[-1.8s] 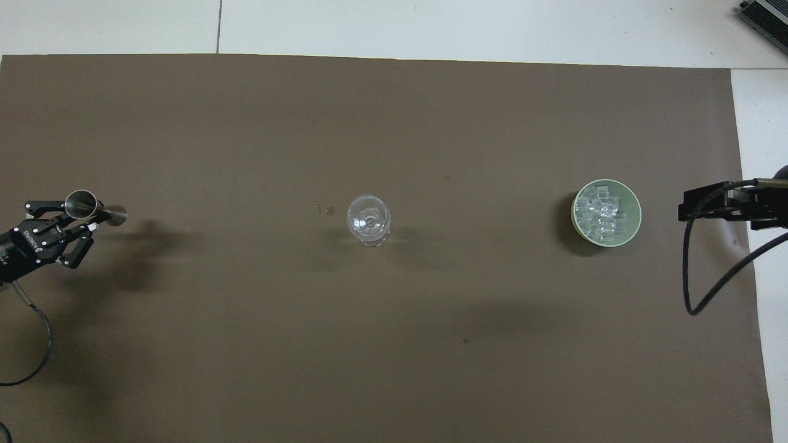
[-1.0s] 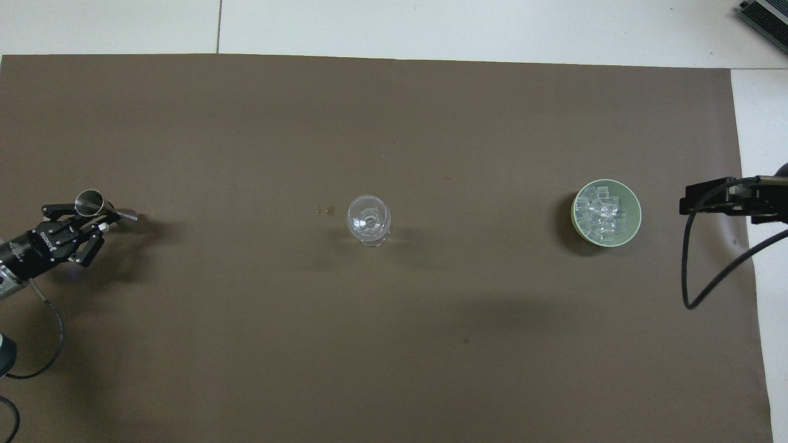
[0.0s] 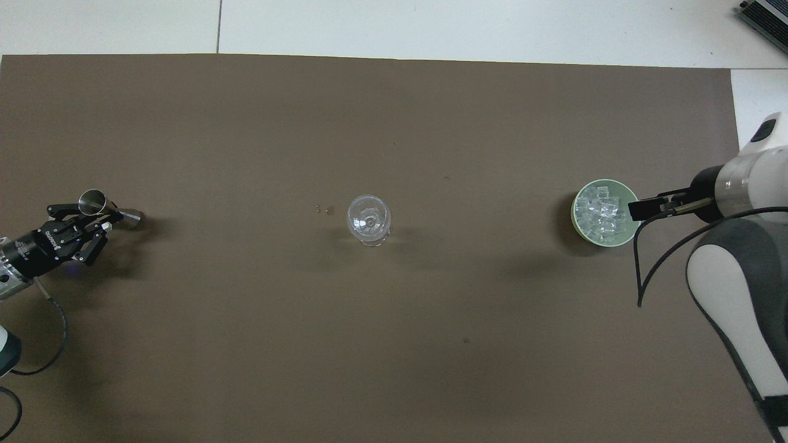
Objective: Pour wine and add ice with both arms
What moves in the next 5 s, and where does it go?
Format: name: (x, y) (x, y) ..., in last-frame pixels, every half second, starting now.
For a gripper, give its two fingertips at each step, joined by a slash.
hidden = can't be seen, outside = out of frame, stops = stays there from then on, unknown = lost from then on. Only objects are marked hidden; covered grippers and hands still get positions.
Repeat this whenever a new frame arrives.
robot's left gripper: (115, 205)/(120, 212) (119, 207)/(124, 214) (119, 207)/(125, 215) (108, 199)/(127, 228) (97, 197)/(120, 231) (89, 191)/(112, 227) (69, 178)/(92, 215) (52, 163)/(76, 204) (59, 146)/(82, 196) (56, 132)/(66, 190) (75, 125)/(59, 180)
robot's right gripper: (685, 195)/(632, 208) (649, 192)/(603, 206) (629, 198)/(588, 211) (619, 202)/(592, 212) (623, 203)/(600, 213) (618, 206)/(603, 212) (615, 208)/(604, 212) (623, 198)/(612, 202) (612, 182)/(599, 183) (569, 185)/(555, 184) (480, 193)/(465, 190)

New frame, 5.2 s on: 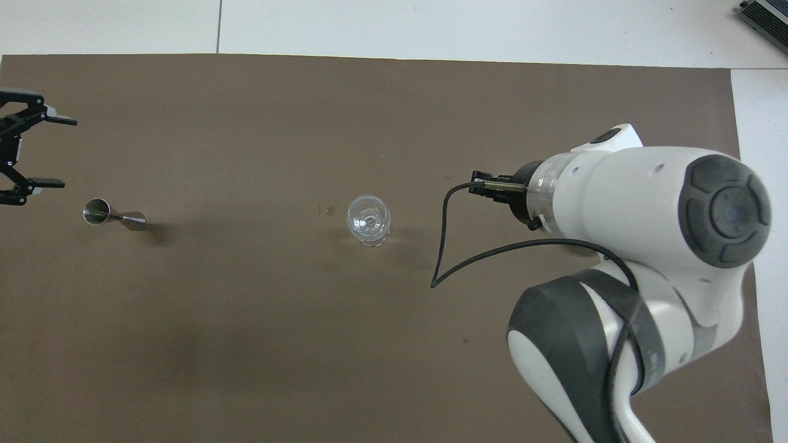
robot's left gripper: (84, 131)/(54, 177) (117, 145)/(63, 169) (112, 150)/(53, 164) (102, 182)/(39, 192) (92, 203)/(28, 209) (102, 209)/(37, 214) (109, 211)/(44, 214) stops
robot's right gripper: (434, 200)/(420, 196) (383, 203)/(370, 199) (379, 205)/(365, 201) (373, 210)/(357, 207) (381, 213)/(350, 206) (406, 200)/(353, 189) (471, 180)/(416, 167) (550, 163)/(491, 150) (641, 167)/(576, 154) (738, 190)/(667, 182) (781, 204)/(708, 199)

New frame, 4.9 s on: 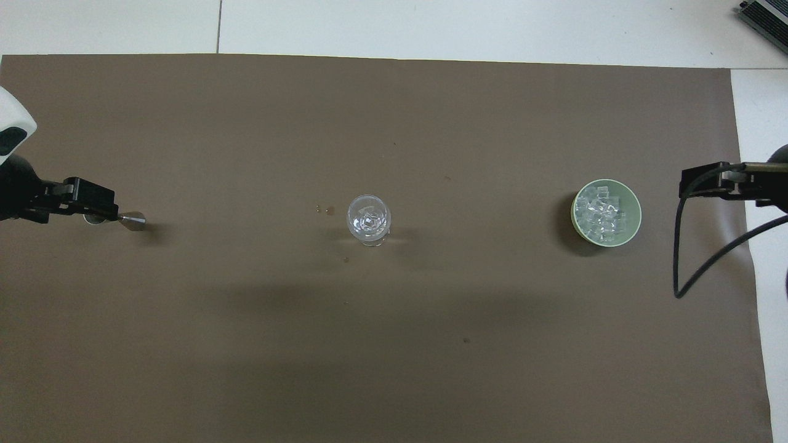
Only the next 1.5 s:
robot's right gripper: (783, 204)/(709, 199) (776, 208)/(704, 203) (768, 223)/(697, 218) (766, 223)/(695, 219)

